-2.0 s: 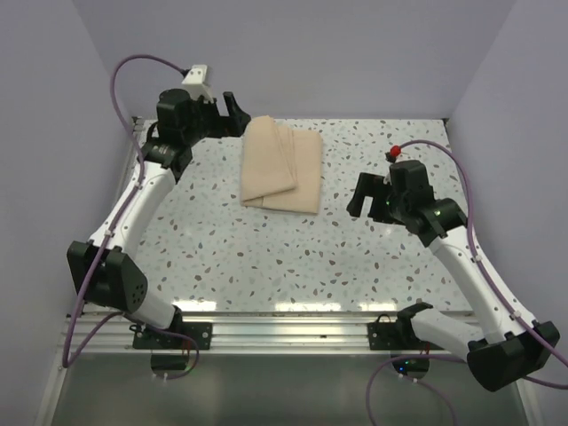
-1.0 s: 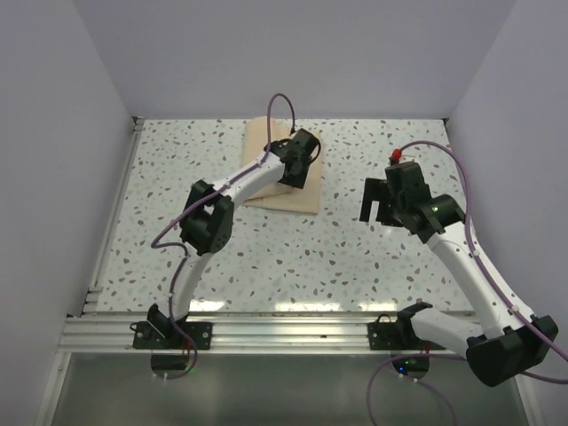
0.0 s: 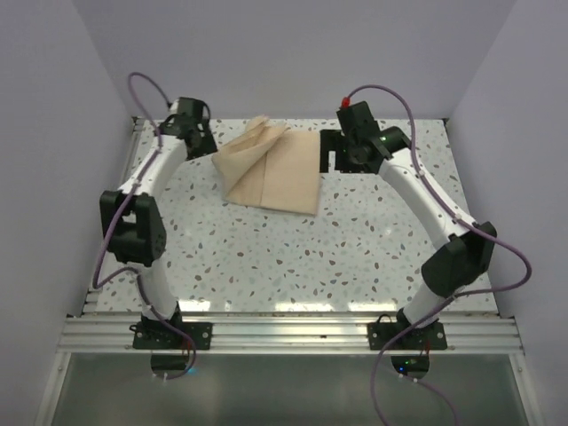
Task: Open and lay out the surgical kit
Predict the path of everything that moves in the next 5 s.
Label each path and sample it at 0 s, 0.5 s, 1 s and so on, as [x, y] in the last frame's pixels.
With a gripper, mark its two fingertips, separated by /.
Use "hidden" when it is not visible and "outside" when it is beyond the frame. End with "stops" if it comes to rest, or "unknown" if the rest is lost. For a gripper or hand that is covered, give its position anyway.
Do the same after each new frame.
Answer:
beige wrap cloth: [270, 167] [270, 168] [270, 169] [271, 170] [272, 170] [280, 171] [286, 170] stops
robot's left gripper: [184, 160]/[210, 153] [179, 196]/[207, 186] [202, 163]/[231, 158] [221, 173]/[247, 171] [239, 174]/[239, 174] [228, 178]/[229, 178] [207, 161]/[233, 156] [259, 118]/[285, 116] [273, 153]/[297, 153] [264, 125]/[290, 126] [258, 147]/[283, 149]
robot's right gripper: [323, 169]/[355, 169] [256, 194]/[283, 186] [264, 197]/[290, 190] [269, 202]/[281, 199] [295, 192]/[295, 192] [369, 193]/[379, 194] [386, 198]/[414, 202] stops

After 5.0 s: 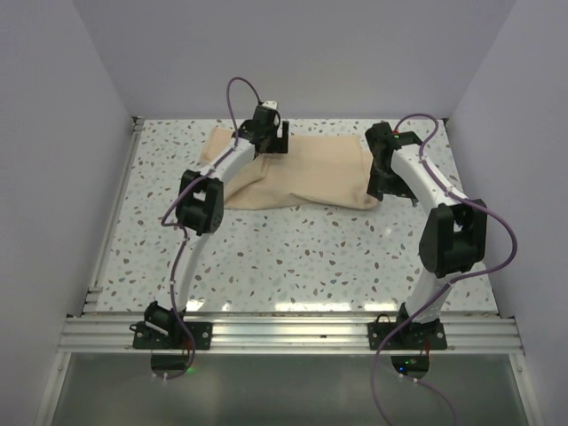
beige wrap cloth: [290, 170] [290, 170] [288, 173] [287, 178] [284, 189] [275, 211] [271, 220] [271, 220] [271, 220] [271, 220] [282, 224]
steel instrument tray: hidden hidden hidden hidden [273, 188] [270, 199] [269, 204] stops
steel scissors: hidden hidden hidden hidden [259, 197] [258, 210] [257, 217] stops
steel ring-handled forceps: hidden hidden hidden hidden [293, 188] [291, 198] [290, 202] stops
steel ring-handled forceps: hidden hidden hidden hidden [282, 190] [280, 201] [280, 206] stops
steel tweezers: hidden hidden hidden hidden [271, 189] [270, 200] [269, 205] stops
robot's left gripper: [258, 147]/[283, 148] [258, 149]/[271, 149] [258, 154]/[258, 154] [244, 148]/[244, 148] [241, 248]/[241, 248] [224, 285]/[224, 285] [196, 283]/[221, 290] [190, 280]/[216, 281] [191, 281]/[217, 281] [193, 276]/[219, 279] [197, 274]/[222, 280]
robot's right gripper: [384, 199]/[415, 203] [384, 200]/[415, 204] [383, 202]/[414, 206] [381, 185]/[412, 193] [387, 191]/[420, 205] [343, 205]/[370, 224] [335, 170]/[359, 186] [336, 180]/[353, 190] [346, 191]/[346, 191] [357, 181]/[357, 181] [388, 241]/[388, 241]

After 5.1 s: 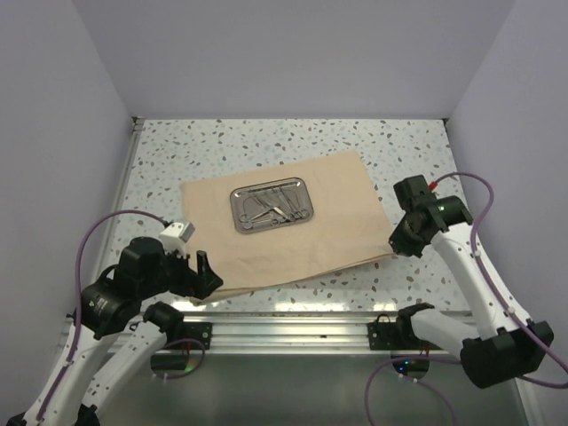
beige wrap cloth: [287, 225] [288, 227] [289, 229] [289, 229] [288, 229] [288, 229] [288, 229] [288, 229] [287, 226] [282, 210] [277, 191]
steel instrument tray: [272, 205] [272, 205] [272, 205] [272, 205] [272, 204] [272, 204] [272, 204] [272, 204] [271, 202] [269, 187] [268, 168]
steel scissors: [257, 217] [257, 217] [257, 217] [257, 216] [257, 215] [257, 215] [257, 215] [257, 215] [256, 213] [254, 196] [254, 177]
steel ring-handled forceps: [294, 206] [294, 206] [294, 206] [294, 206] [294, 205] [294, 205] [294, 205] [294, 205] [293, 203] [290, 189] [288, 172]
steel ring-handled forceps: [282, 209] [282, 209] [282, 209] [282, 208] [282, 208] [282, 208] [282, 208] [282, 208] [281, 206] [279, 191] [277, 172]
steel tweezers: [271, 206] [271, 206] [271, 206] [271, 206] [271, 205] [271, 205] [271, 205] [271, 205] [270, 203] [268, 187] [267, 168]
robot's left gripper: [198, 274]/[222, 280] [190, 254]/[220, 257] [178, 215]/[211, 210] [186, 216]/[214, 210] [186, 212]/[212, 204] [168, 207]/[193, 197] [176, 210]/[200, 200] [179, 209]/[201, 200] [191, 201]/[192, 200] [194, 178]/[194, 178] [190, 150]/[197, 147]
robot's right gripper: [397, 251]/[397, 251] [388, 260]/[411, 285] [373, 201]/[402, 220] [375, 171]/[399, 182] [365, 174]/[387, 184] [366, 173]/[386, 184] [361, 164]/[381, 176] [356, 162]/[369, 170] [343, 169]/[343, 169] [349, 157]/[349, 157] [349, 127]/[366, 144]

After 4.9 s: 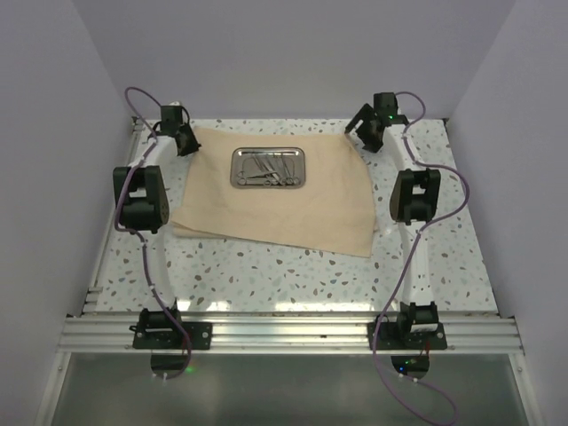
beige wrap cloth: [277, 191] [277, 191] [277, 191] [277, 191] [277, 191] [281, 198] [287, 223] stops
robot's left gripper: [195, 150]/[196, 149] [162, 161]/[184, 150] [167, 231]/[187, 221] [176, 232]/[193, 223] [172, 219]/[188, 210] [158, 180]/[175, 171] [162, 181]/[180, 173] [185, 196]/[211, 186] [246, 150]/[262, 146] [264, 152]/[280, 156] [254, 173]/[265, 179]
robot's right gripper: [348, 133]/[364, 147] [361, 156]/[382, 173] [355, 209]/[380, 225] [360, 240]/[377, 250] [367, 249]/[368, 249] [391, 248]/[391, 248] [393, 253]/[420, 277] [365, 222]/[395, 239] [342, 200]/[370, 211] [341, 209]/[370, 219] [347, 216]/[377, 226]

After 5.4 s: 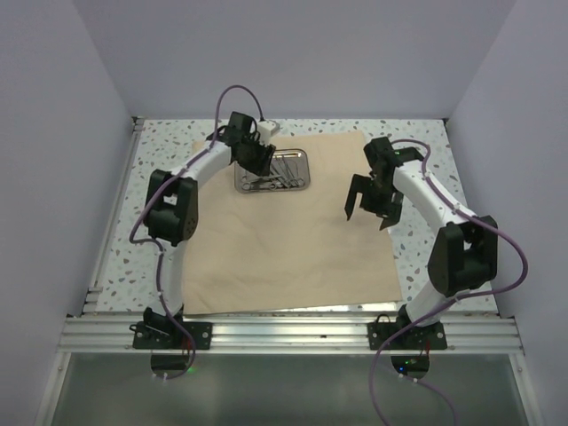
steel scissors: [258, 181] [258, 181] [257, 177] [254, 180] [235, 225] [226, 254] [230, 257] [233, 259] stops
robot's left gripper: [258, 168]/[269, 174] [259, 175]/[270, 181] [264, 170]/[265, 171] [263, 173]/[263, 173] [235, 188]/[235, 188] [225, 240]/[237, 238] [220, 213]/[250, 208] [223, 221]/[251, 217] [216, 227]/[246, 224] [212, 227]/[242, 225] [215, 218]/[245, 217]
robot's right gripper: [350, 219]/[380, 228] [356, 221]/[387, 232] [361, 222]/[391, 233] [363, 220]/[393, 232] [363, 212]/[394, 223] [352, 208]/[381, 219] [295, 174]/[319, 178] [286, 166]/[301, 168] [289, 167]/[298, 167] [289, 175]/[291, 175] [286, 163]/[286, 163]

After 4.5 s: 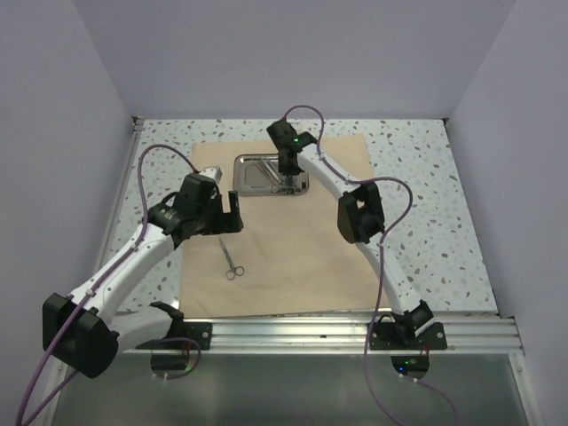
steel ring-handled forceps: [290, 179] [288, 182] [288, 182] [288, 182] [288, 182] [286, 181] [283, 179] [272, 189] [264, 203] [244, 234] [238, 252]
robot's left gripper: [212, 227]/[242, 225] [215, 218]/[245, 217] [220, 216]/[249, 216] [216, 216]/[246, 216] [213, 215]/[243, 216] [212, 218]/[242, 220] [211, 222]/[241, 223] [211, 221]/[241, 223] [208, 210]/[239, 211] [175, 182]/[208, 175] [168, 179]/[202, 172]
robot's right gripper: [289, 175]/[291, 175] [286, 163]/[286, 163] [278, 178]/[299, 180] [283, 193]/[295, 195] [283, 190]/[292, 191] [280, 187]/[297, 188] [280, 186]/[281, 186] [282, 189]/[282, 189] [284, 177]/[284, 177] [249, 250]/[249, 250] [233, 262]/[249, 260]

